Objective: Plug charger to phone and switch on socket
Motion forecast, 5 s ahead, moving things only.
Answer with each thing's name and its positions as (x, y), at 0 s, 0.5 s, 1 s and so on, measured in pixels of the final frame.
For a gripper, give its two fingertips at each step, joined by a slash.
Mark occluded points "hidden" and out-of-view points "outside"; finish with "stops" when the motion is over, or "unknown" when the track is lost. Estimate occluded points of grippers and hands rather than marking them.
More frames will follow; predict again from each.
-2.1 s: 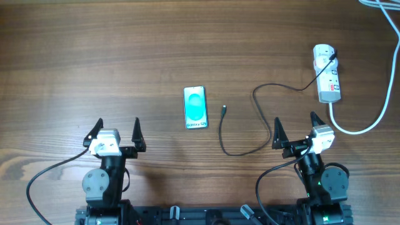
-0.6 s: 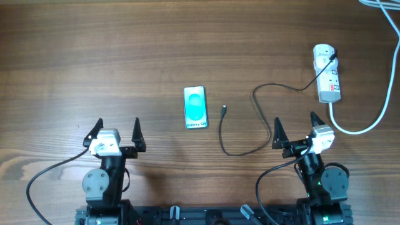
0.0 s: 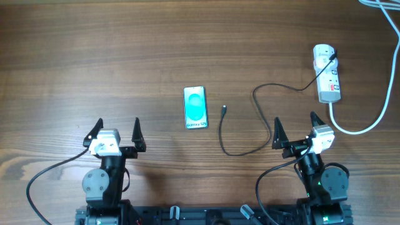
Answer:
robot's left gripper: (103, 120)/(137, 119) (103, 120)/(137, 119) (120, 117)/(153, 125) (134, 113)/(164, 136) (129, 106)/(160, 128) (132, 103)/(161, 127) (117, 105)/(149, 99) (146, 114)/(175, 102) (154, 110)/(189, 104) (166, 93)/(198, 88) (177, 88)/(207, 84)

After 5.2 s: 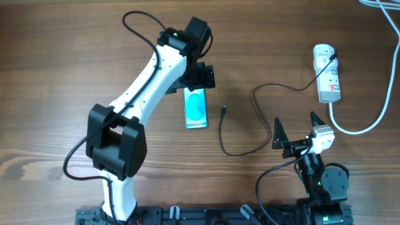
robot's left gripper: (177, 91)/(207, 88) (176, 101)/(205, 97) (180, 109)/(208, 107) (181, 109)/(209, 107) (180, 110)/(208, 108) (181, 110)/(208, 107) (180, 110)/(208, 107) (181, 109)/(208, 107) (182, 109)/(209, 107) (184, 109)/(208, 106) (186, 109)/(206, 107)

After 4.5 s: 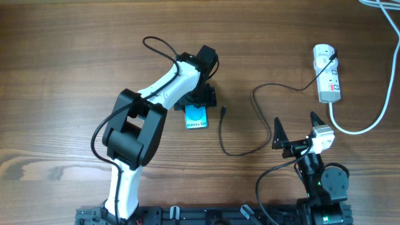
phone with blue screen: (196, 108) (196, 108) (199, 107) (209, 101) (218, 83) (209, 65) (200, 60) stops
robot's left gripper: (184, 109)/(208, 106) (186, 109)/(206, 107) (185, 107)/(204, 105) (206, 110)/(225, 103) (217, 86)/(225, 66) (207, 74)/(210, 50) (199, 69)/(200, 44) stops

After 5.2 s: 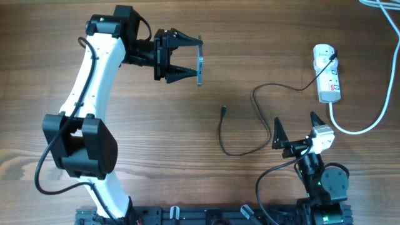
robot's right gripper: (277, 118)/(310, 113) (277, 118)/(310, 113) (277, 118)/(310, 113) (277, 118)/(310, 113) (277, 118)/(310, 113) (281, 115)/(292, 118) (284, 114)/(271, 125) (277, 129)/(278, 117) (266, 109)/(289, 108) (228, 128)/(254, 121) (227, 106)/(266, 101)

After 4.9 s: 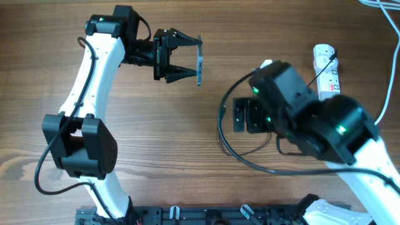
robot's right gripper: (235, 109)/(275, 106) (220, 112)/(257, 101) (203, 95)/(236, 84) (184, 84)/(218, 81) (190, 74)/(208, 75) (193, 72)/(206, 72) (194, 70)/(205, 71) (196, 70)/(203, 70) (200, 69)/(200, 69) (205, 67)/(205, 67) (204, 63)/(204, 64)

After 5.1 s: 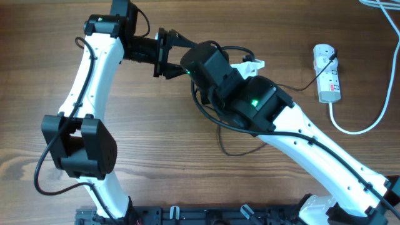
phone with blue screen: hidden hidden hidden hidden (182, 55) (158, 75) (150, 81) (145, 83) (142, 85) stops
robot's left gripper: (196, 69)/(200, 47) (196, 66)/(199, 51) (197, 62)/(199, 54) (198, 56)/(198, 56) (179, 56)/(180, 55) (154, 75)/(155, 75) (140, 77)/(140, 77) stops
robot's right gripper: (204, 63)/(204, 64) (201, 61)/(201, 63) (199, 62)/(199, 64) (202, 55)/(203, 74) (240, 62)/(275, 84) (223, 92)/(258, 98) (215, 110)/(236, 113) (219, 118)/(229, 119) (220, 117)/(228, 118) stops

